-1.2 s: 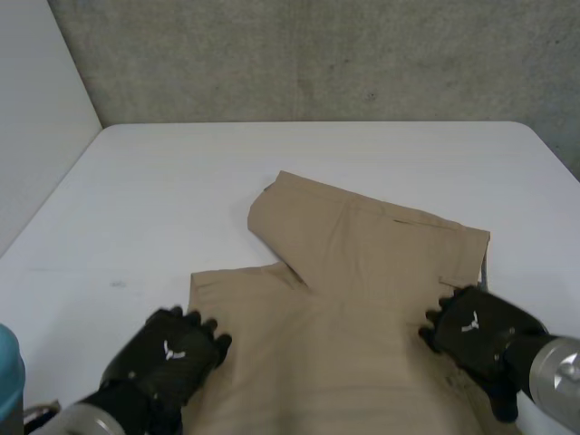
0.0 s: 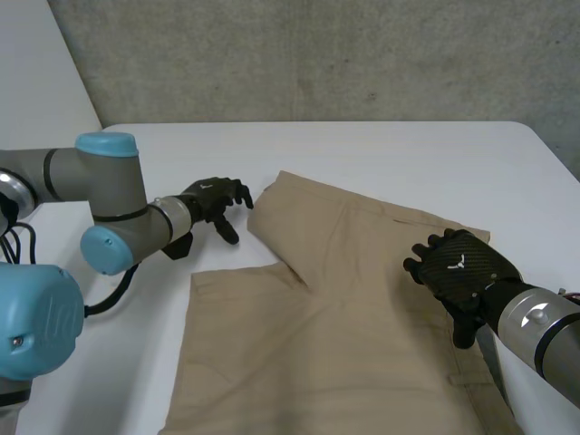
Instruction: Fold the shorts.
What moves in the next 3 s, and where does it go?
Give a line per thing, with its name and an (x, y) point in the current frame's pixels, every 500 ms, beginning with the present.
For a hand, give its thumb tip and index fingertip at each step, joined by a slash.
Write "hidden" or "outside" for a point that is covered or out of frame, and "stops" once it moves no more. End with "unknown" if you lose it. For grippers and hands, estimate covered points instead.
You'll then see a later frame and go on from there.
left robot hand: (236, 241)/(251, 207) (240, 242)/(255, 206) (250, 224)/(256, 215) (279, 207)/(284, 198) (282, 209)/(287, 199) (278, 207)/(285, 189) (268, 208)/(285, 154)
right robot hand: (463, 343)/(407, 266) (463, 343)/(408, 266) (441, 282)/(395, 207) (331, 239)/(311, 179) (323, 213)/(316, 196) (322, 210)/(314, 186) (321, 190)/(314, 174)

